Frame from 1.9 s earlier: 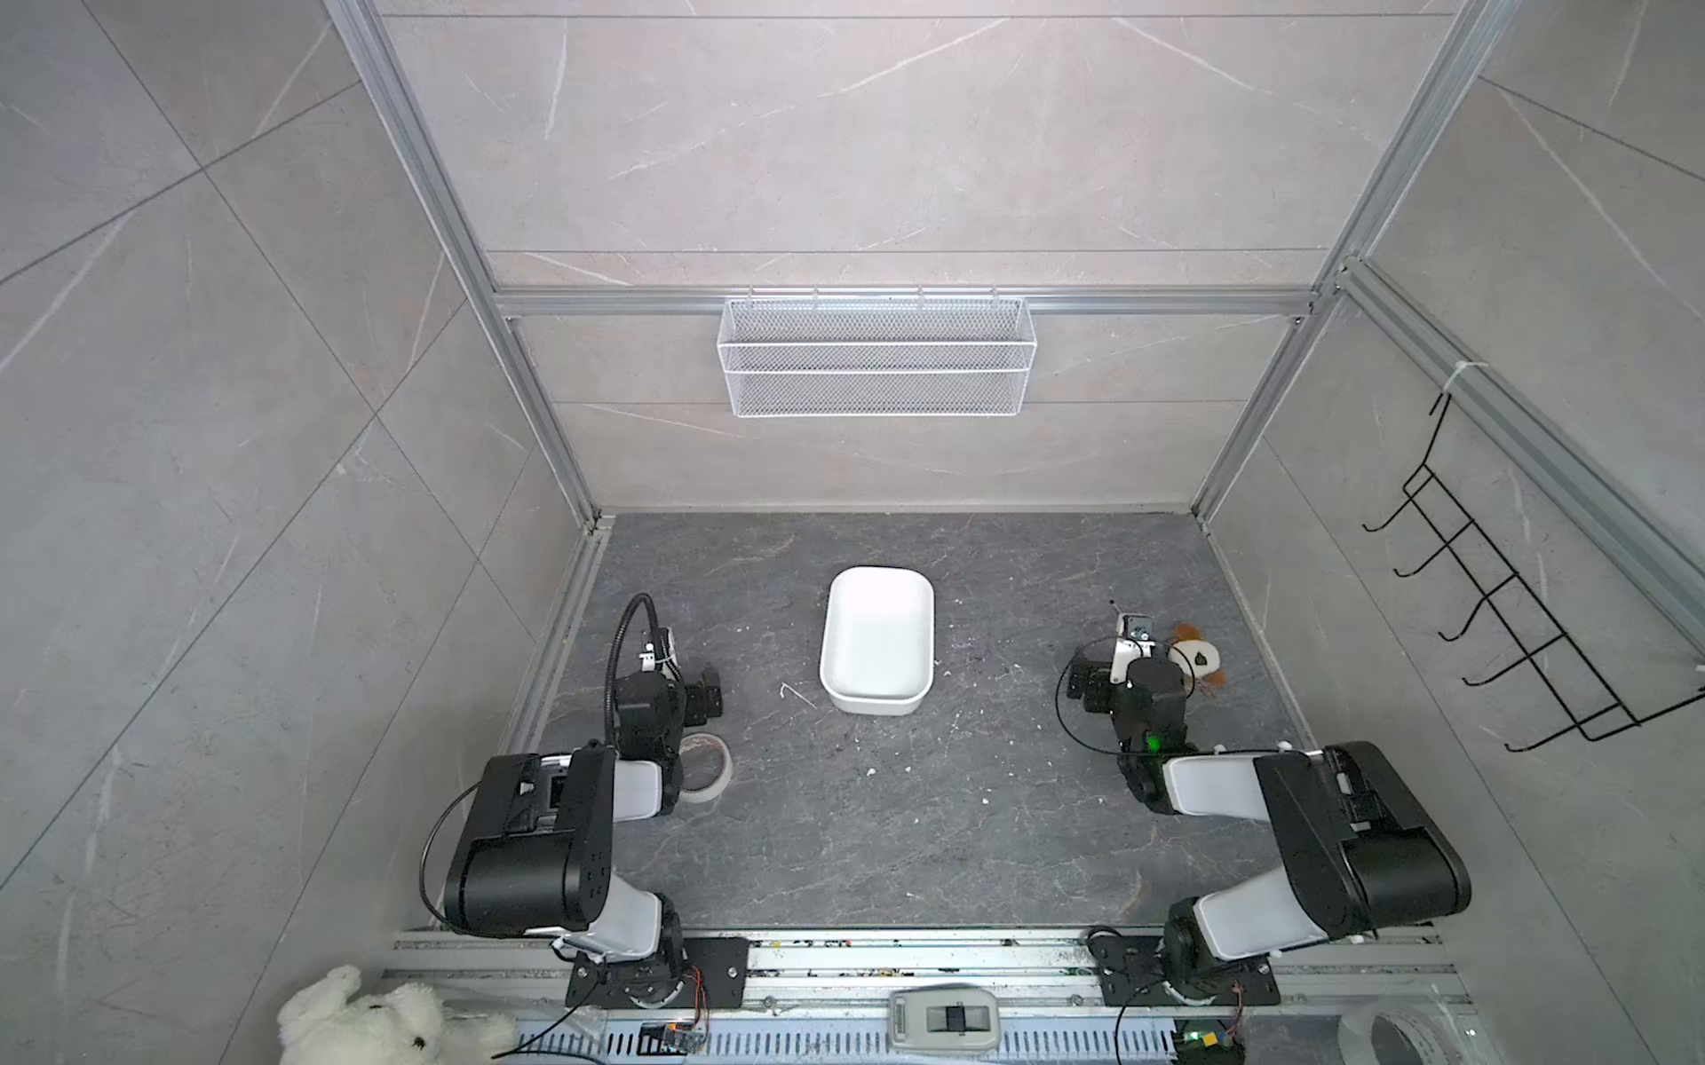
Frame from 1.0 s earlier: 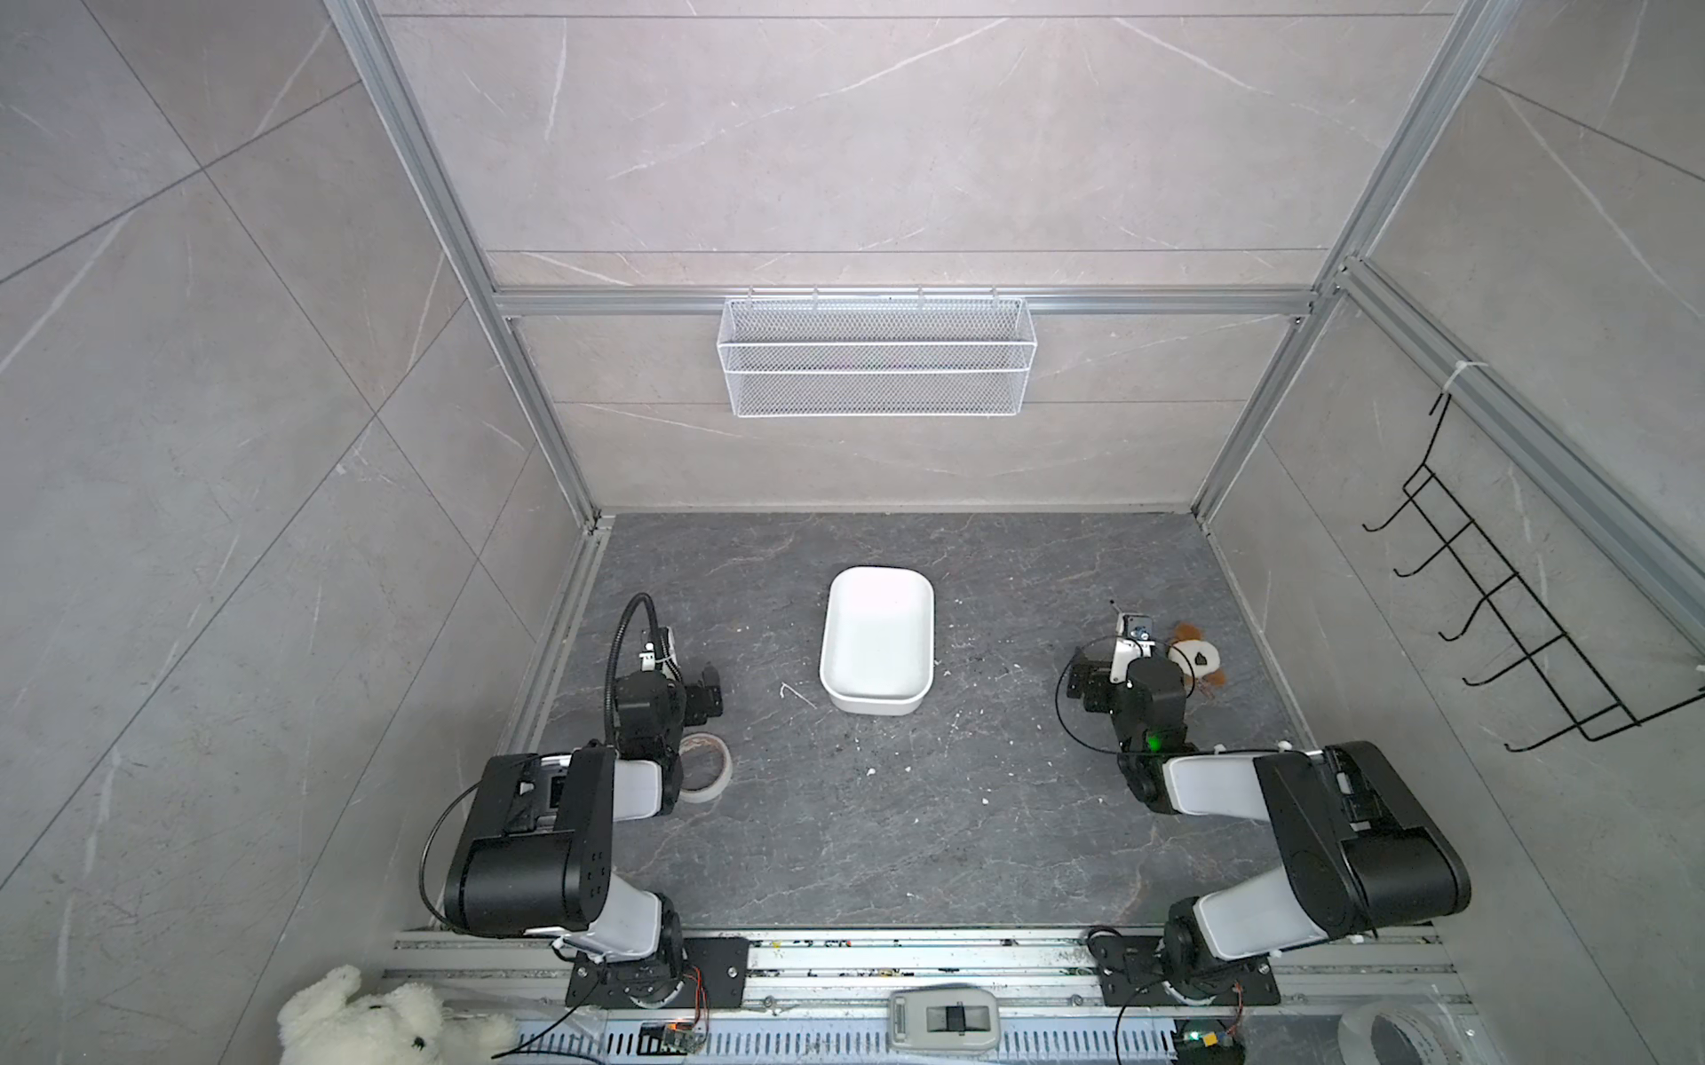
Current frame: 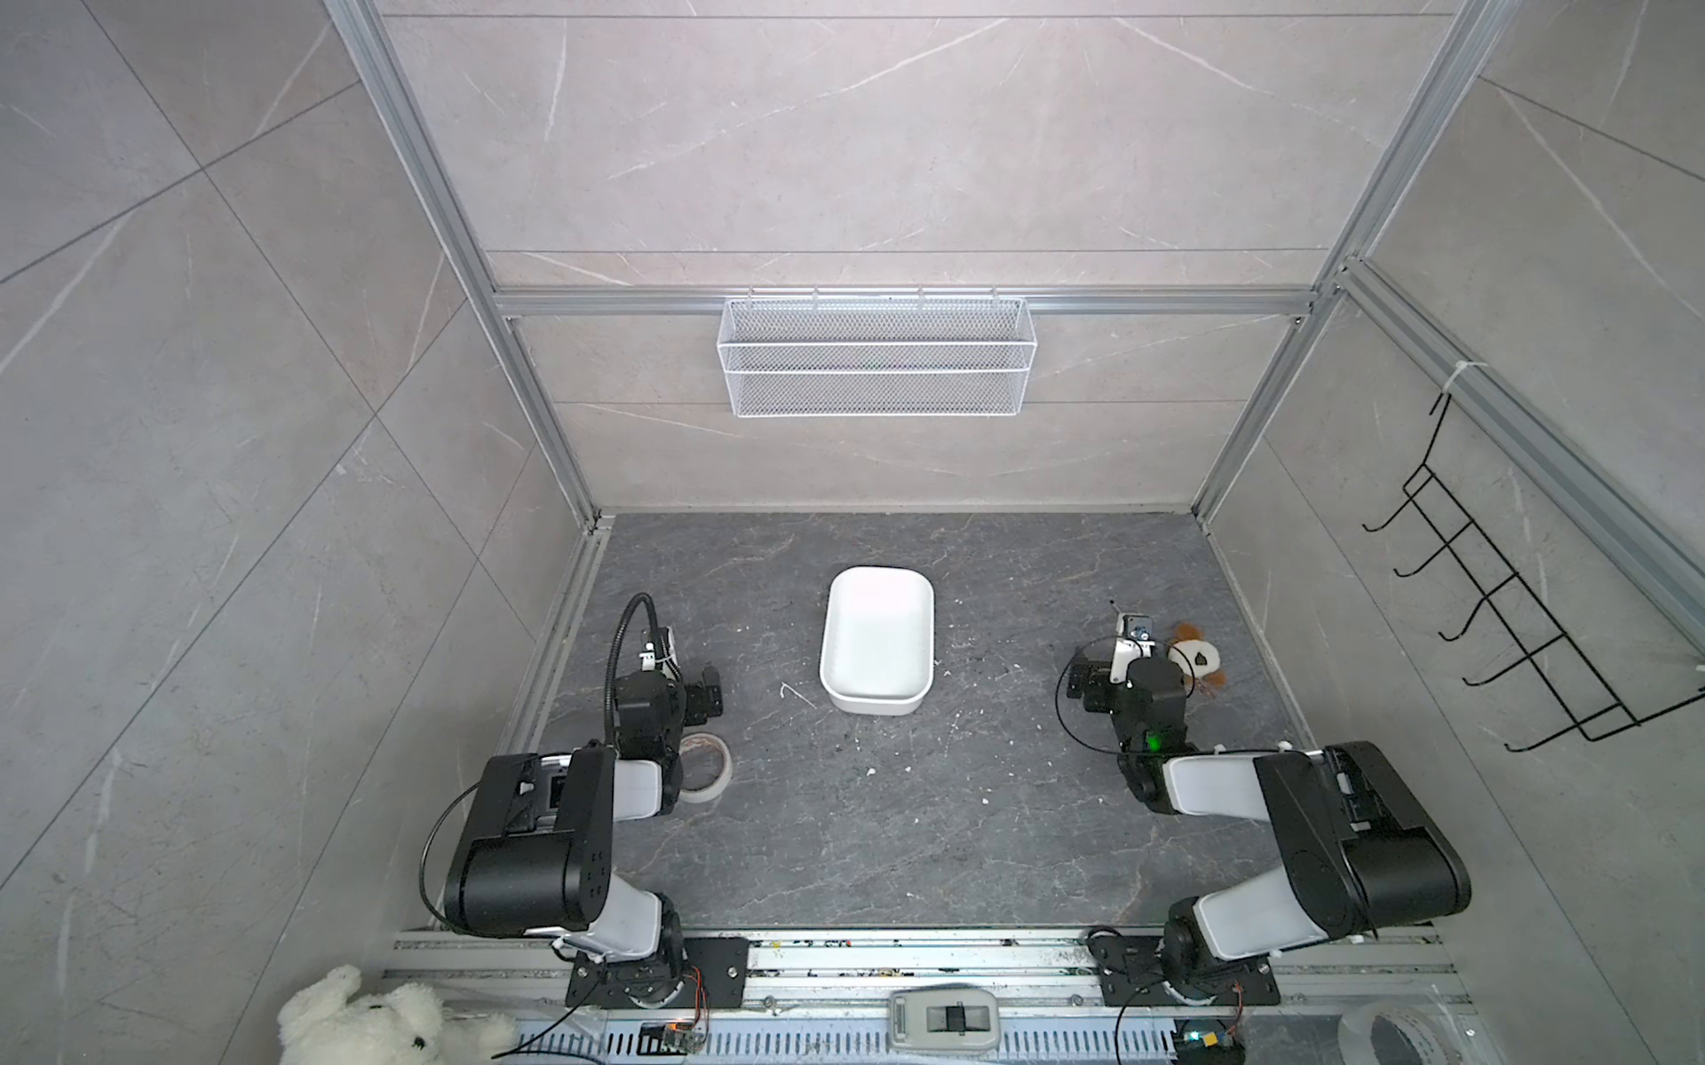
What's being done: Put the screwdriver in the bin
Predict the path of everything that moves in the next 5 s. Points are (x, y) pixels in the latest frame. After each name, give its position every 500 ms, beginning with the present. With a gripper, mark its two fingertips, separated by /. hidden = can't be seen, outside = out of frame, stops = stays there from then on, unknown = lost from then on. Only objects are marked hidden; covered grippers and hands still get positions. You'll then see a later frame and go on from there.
green-handled screwdriver: (1146, 647) (1146, 647) (1146, 647) (1146, 647) hidden hidden (1146, 647) (1146, 647) (1134, 641) (1079, 640) (994, 642)
left gripper: (647, 634)/(669, 631) (647, 634)/(669, 631) (647, 634)/(669, 631) (653, 610)/(677, 607) (642, 612)/(666, 612) (655, 692)/(677, 695) (655, 696)/(677, 699) (655, 692)/(677, 695) (655, 692)/(677, 695) (678, 683)/(699, 687) (716, 668)/(736, 674)
right gripper: (1119, 618)/(1148, 618) (1119, 618)/(1148, 618) (1119, 618)/(1148, 618) (1119, 610)/(1148, 610) (1162, 517)/(1201, 522) (1132, 591)/(1175, 586) (1140, 640)/(1173, 628) (1148, 658)/(1164, 650) (1131, 656)/(1147, 652) (1075, 657)/(1090, 654) (992, 662)/(1006, 657)

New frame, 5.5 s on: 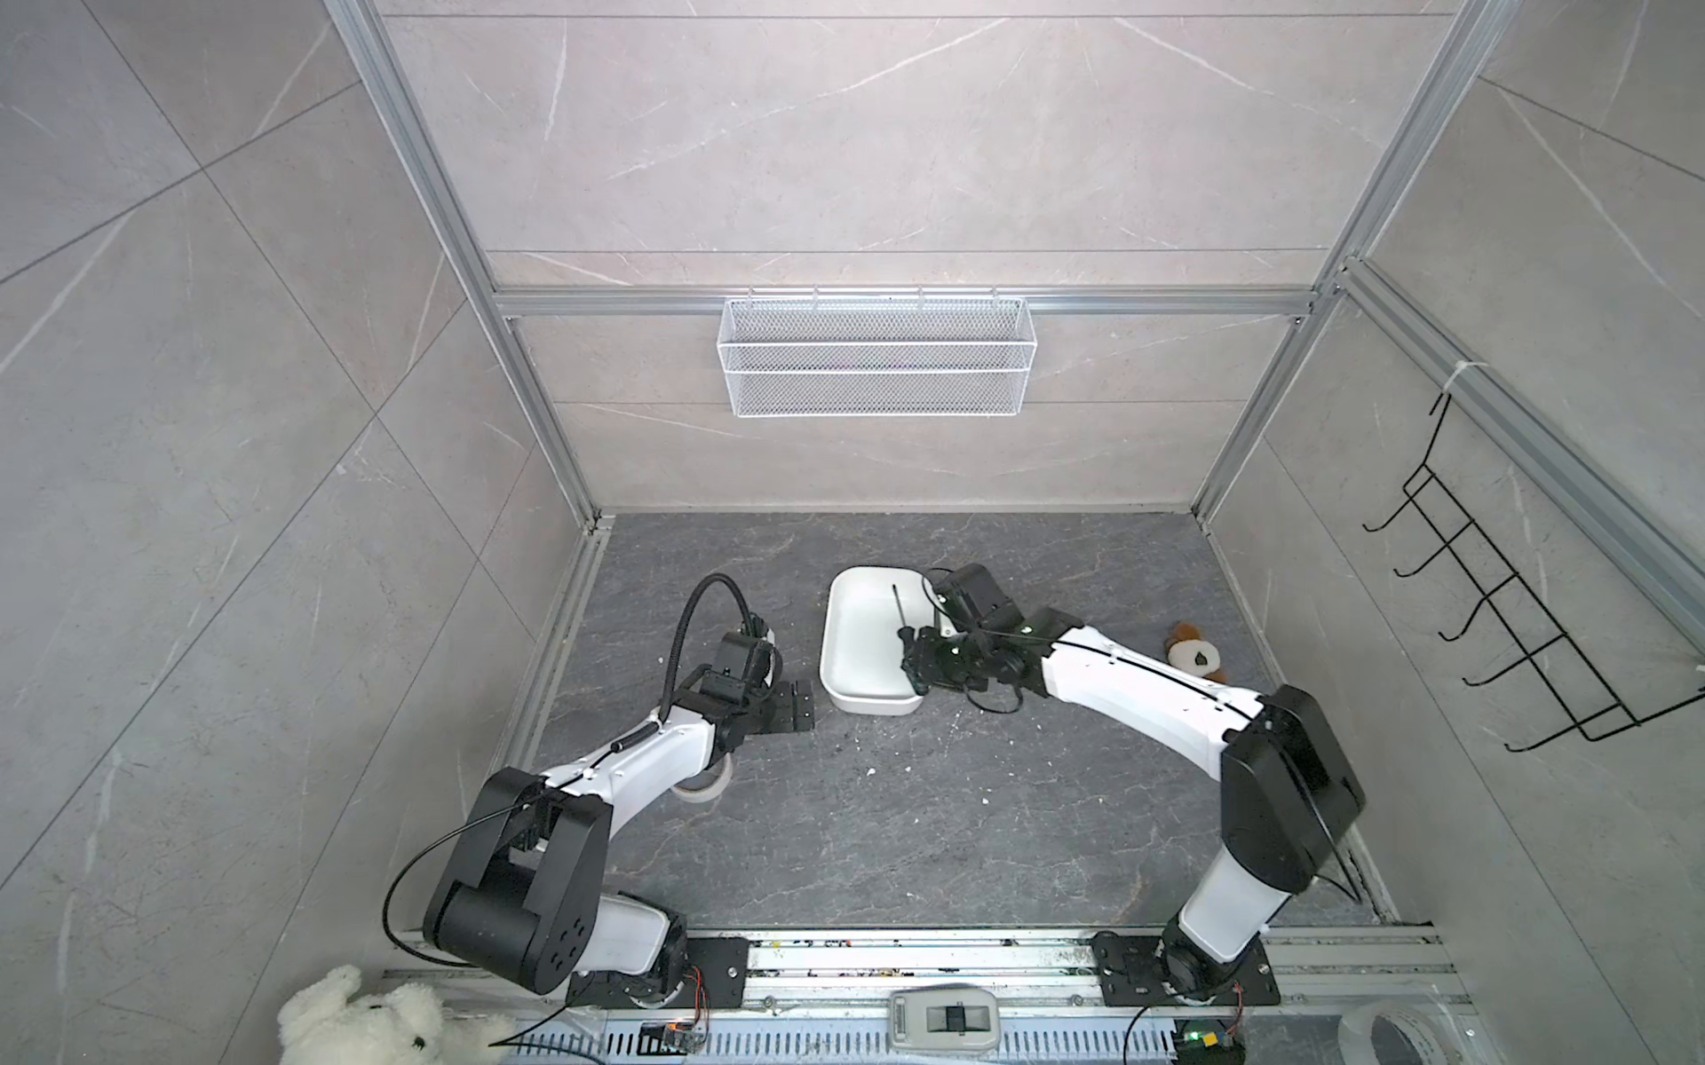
green-handled screwdriver: (908, 644) (872, 643) (849, 634) (849, 640) stops
left gripper: (754, 652)/(773, 660) (745, 645)/(764, 653) (741, 642)/(759, 650) (741, 642)/(759, 650) (739, 639)/(758, 646) (730, 632)/(749, 638) (731, 635)/(749, 640) (734, 635)/(753, 640) (725, 630)/(745, 634) (697, 629)/(719, 632) (662, 633)/(683, 634)
right gripper: (908, 666)/(922, 660) (867, 659)/(882, 659) (841, 648)/(859, 650) (865, 617)/(882, 606) (970, 574)/(992, 563) (1091, 575)/(1120, 575) (1103, 611)/(1132, 611) (1111, 621)/(1140, 621) stops

